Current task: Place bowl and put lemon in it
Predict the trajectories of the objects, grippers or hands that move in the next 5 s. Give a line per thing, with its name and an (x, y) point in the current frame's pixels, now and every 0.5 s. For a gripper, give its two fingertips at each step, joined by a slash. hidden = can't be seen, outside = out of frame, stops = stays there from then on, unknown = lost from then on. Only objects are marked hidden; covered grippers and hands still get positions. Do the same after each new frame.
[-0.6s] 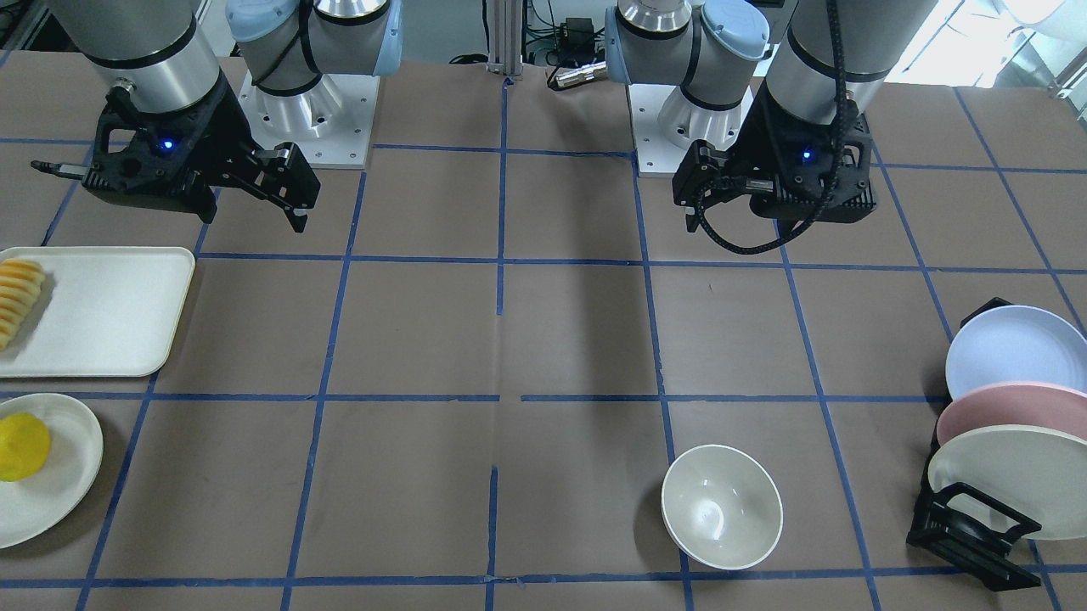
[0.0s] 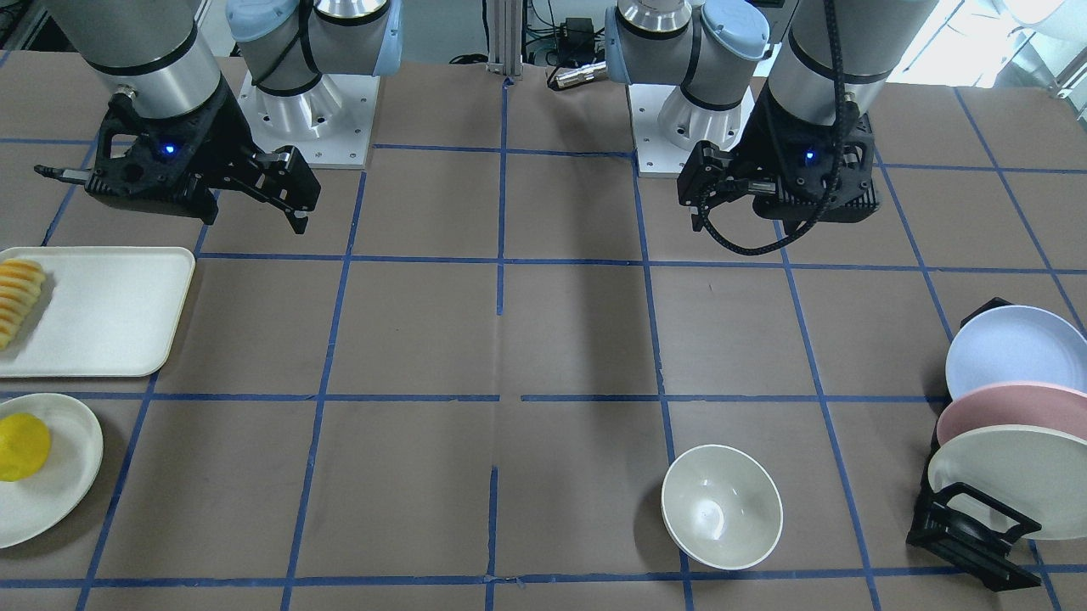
white bowl: (722, 506) (722, 506) (722, 506) (722, 506) (721, 505) (715, 497) (709, 490) (684, 475) (535, 409) (516, 402) (505, 396)
yellow lemon: (20, 446) (20, 446) (20, 446) (20, 446) (20, 446) (20, 446) (20, 446) (20, 447) (16, 447) (27, 417) (68, 394)
robot's left gripper: (782, 233)/(699, 230) (802, 320)/(721, 319) (822, 443)/(748, 440) (802, 492)/(735, 487) (785, 499)/(721, 494) (763, 503)/(730, 501) (765, 505)/(765, 505) (737, 479)/(737, 479) (591, 421)/(591, 421) (553, 405)/(553, 405) (557, 396)/(557, 396)
robot's right gripper: (301, 228)/(219, 219) (274, 236)/(194, 224) (157, 297)/(78, 289) (61, 370)/outside (39, 416)/outside (50, 431)/outside (55, 436)/outside (60, 439)/outside (44, 441)/outside (41, 409)/outside (102, 385)/(50, 382)

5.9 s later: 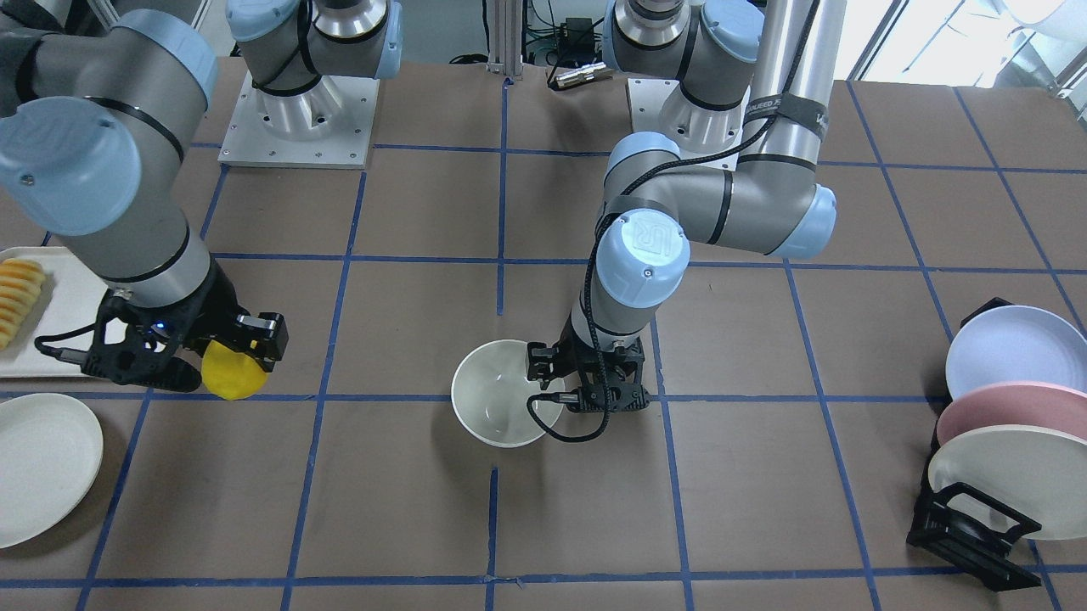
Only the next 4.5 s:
yellow lemon: (234, 368) (324, 371) (410, 374) (466, 383) (499, 390) stops
robot's left gripper: (590, 383)/(551, 384) (697, 350)/(627, 344) (754, 309)/(678, 301) (755, 259)/(678, 252) (766, 239)/(687, 233) stops
robot's right gripper: (266, 363)/(215, 355) (349, 353)/(300, 347) (440, 367)/(393, 363) (500, 378)/(456, 374) (524, 384)/(482, 381) (524, 388)/(484, 384) (524, 388)/(483, 384) (532, 387)/(471, 381) (467, 369)/(397, 359) (315, 281)/(239, 260)

